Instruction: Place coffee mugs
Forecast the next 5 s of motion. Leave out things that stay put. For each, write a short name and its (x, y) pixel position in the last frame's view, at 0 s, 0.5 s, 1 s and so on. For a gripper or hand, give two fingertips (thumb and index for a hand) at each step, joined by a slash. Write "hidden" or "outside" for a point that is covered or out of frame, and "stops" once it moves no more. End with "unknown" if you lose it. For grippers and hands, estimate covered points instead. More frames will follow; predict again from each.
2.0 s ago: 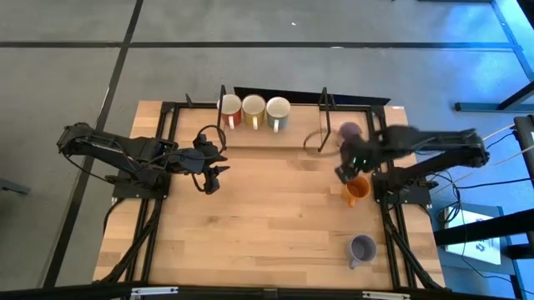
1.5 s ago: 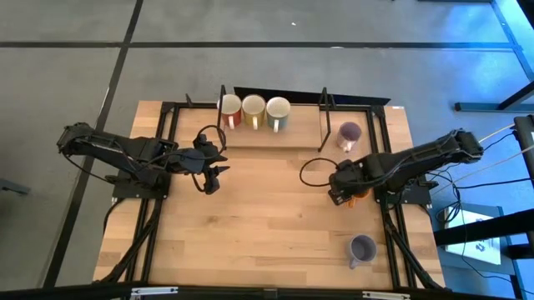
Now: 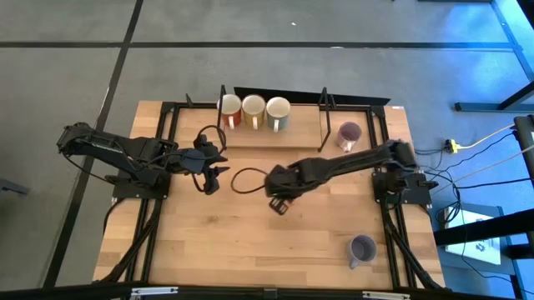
orange mug: (285, 188) (276, 191) (278, 191) (278, 191) (278, 191) (278, 191) (278, 191) (276, 191) (273, 191) stops
passerby's hand: outside outside outside outside outside outside outside (59, 120)/(67, 120) (52, 197)/(60, 194) (46, 258)/(54, 253) outside
robot's left gripper: (228, 161)/(230, 168) (228, 162)/(230, 168) (229, 162)/(230, 168) (243, 160)/(247, 167) (265, 168)/(270, 175) (267, 172)/(273, 180) (268, 179)/(274, 186) (270, 183)/(270, 184) (270, 177)/(271, 178) (270, 184)/(270, 185) (270, 186)/(270, 187)
robot's right gripper: (285, 192)/(285, 192) (276, 197)/(276, 196) (268, 197)/(273, 189) (302, 188)/(306, 178) (328, 193)/(330, 184) (328, 188)/(331, 179) (328, 185)/(331, 176) stops

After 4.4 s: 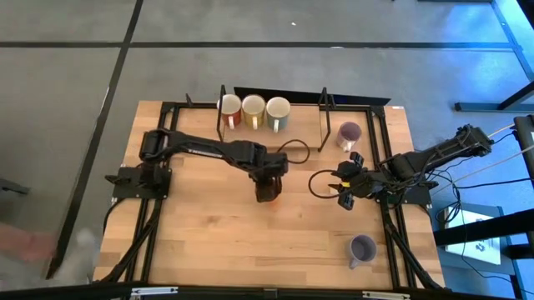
robot's left gripper: (269, 182)/(269, 183) (268, 185)/(269, 186) (269, 183)/(270, 188) (262, 147)/(263, 153) (242, 122)/(245, 127) (236, 122)/(239, 127) (231, 124)/(233, 129) (239, 126)/(241, 131) (233, 123)/(235, 128) (229, 126)/(231, 131) (255, 128)/(257, 133)

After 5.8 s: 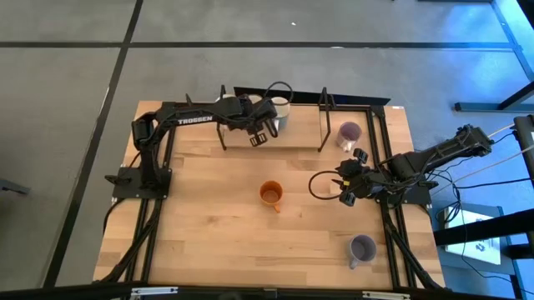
robot's left gripper: (255, 119)/(257, 124) (258, 122)/(260, 127) (253, 116)/(255, 121) (256, 118)/(258, 123) (286, 118)/(289, 123) (280, 103)/(283, 107) (278, 102)/(280, 106) (272, 102)/(275, 106) (267, 99)/(270, 104) (275, 98)/(278, 103) (286, 122)/(288, 127)

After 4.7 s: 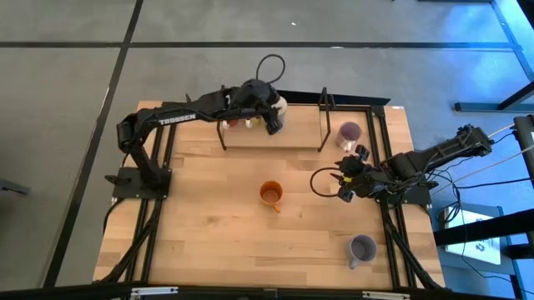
orange mug: (271, 194) (271, 194) (271, 194) (271, 194) (271, 194) (270, 193) (263, 187) (254, 182) stops
robot's left gripper: (278, 102)/(281, 107) (290, 136)/(292, 142) (285, 157)/(288, 166) (275, 170)/(279, 178) (265, 183)/(270, 190) (267, 185)/(268, 186) (261, 175)/(261, 175) (256, 169)/(256, 169) (256, 174)/(256, 175) (254, 171)/(253, 176) (250, 172)/(254, 178)
robot's right gripper: (331, 174)/(335, 164) (329, 183)/(335, 168) stops

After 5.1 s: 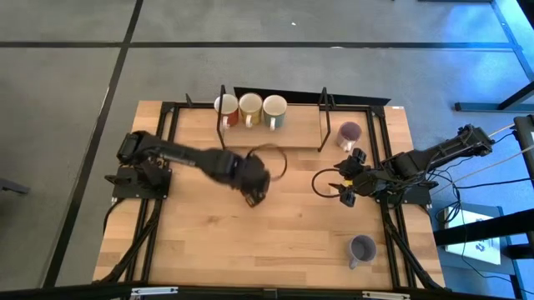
orange mug: (253, 183) (253, 183) (253, 183) (253, 183) (251, 175) (246, 157) (241, 140) (238, 133) stops
robot's left gripper: (248, 178)/(252, 183) (238, 198)/(243, 201) (243, 201)/(248, 204) (246, 198)/(251, 201) (248, 194)/(249, 195) (238, 174)/(240, 174) (234, 149)/(236, 150) (235, 142)/(237, 142) (232, 144)/(234, 144) stops

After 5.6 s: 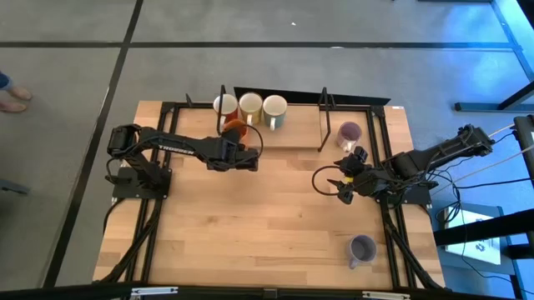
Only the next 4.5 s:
lavender-gray mug: (361, 250) (361, 250) (361, 250) (361, 250) (361, 250) (361, 250) (358, 248) (353, 244) (335, 233) (297, 204)
robot's left gripper: (234, 143)/(238, 144) (235, 135)/(240, 137) (243, 141)/(250, 147) (242, 153)/(247, 160) (253, 175)/(256, 183) (255, 201)/(259, 208) (256, 210)/(261, 215) (256, 213)/(260, 219) (239, 208)/(242, 216) (239, 202)/(241, 210)
robot's right gripper: (328, 180)/(334, 165) (328, 180)/(334, 165) (328, 180)/(335, 164) (336, 167)/(345, 154) (334, 199)/(336, 184) (361, 244)/(355, 226) (365, 240)/(365, 222) (358, 236)/(360, 229) (339, 222)/(339, 221) (299, 191)/(299, 191)

